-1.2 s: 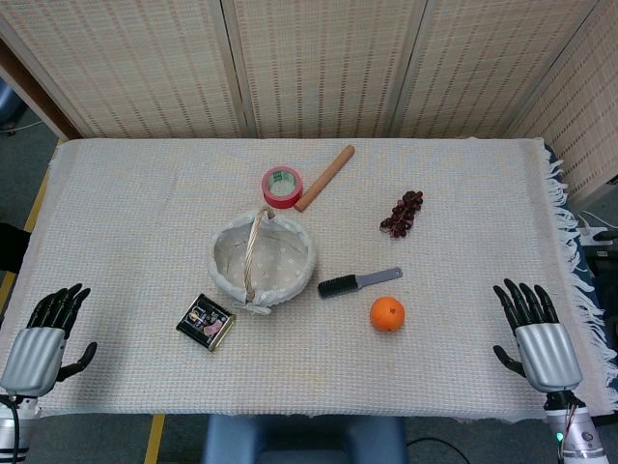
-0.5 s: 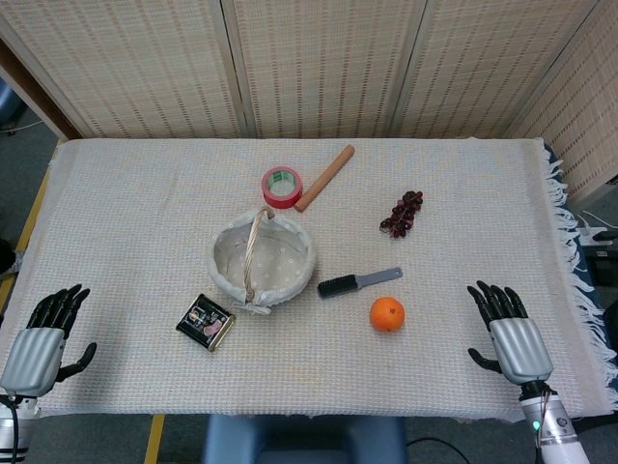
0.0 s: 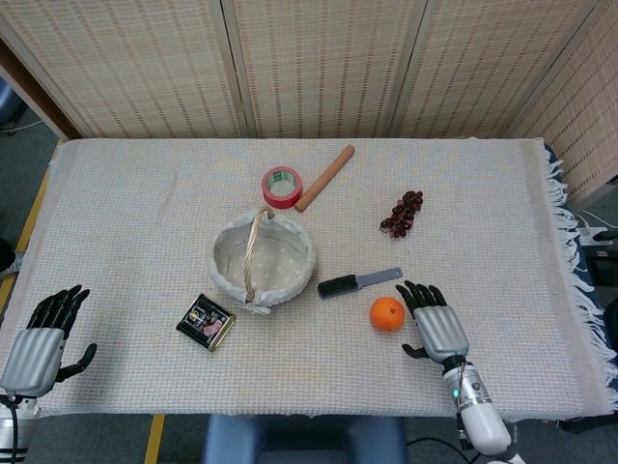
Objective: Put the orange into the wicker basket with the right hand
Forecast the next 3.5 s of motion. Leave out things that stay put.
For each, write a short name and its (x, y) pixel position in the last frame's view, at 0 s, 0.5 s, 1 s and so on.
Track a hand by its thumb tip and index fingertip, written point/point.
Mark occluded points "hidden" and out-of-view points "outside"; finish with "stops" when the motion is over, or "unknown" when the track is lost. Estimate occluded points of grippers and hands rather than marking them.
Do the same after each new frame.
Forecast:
orange: (387, 314) (387, 314) (383, 317) (351, 284) (316, 265) (289, 258) (282, 261) (288, 263)
right hand: (404, 346)/(397, 286) (380, 337)/(373, 280) (367, 330)/(364, 282) (331, 293)/(332, 253) (298, 276)/(299, 241) (273, 270)/(272, 233) (265, 272)/(262, 220) (267, 272)/(264, 209)

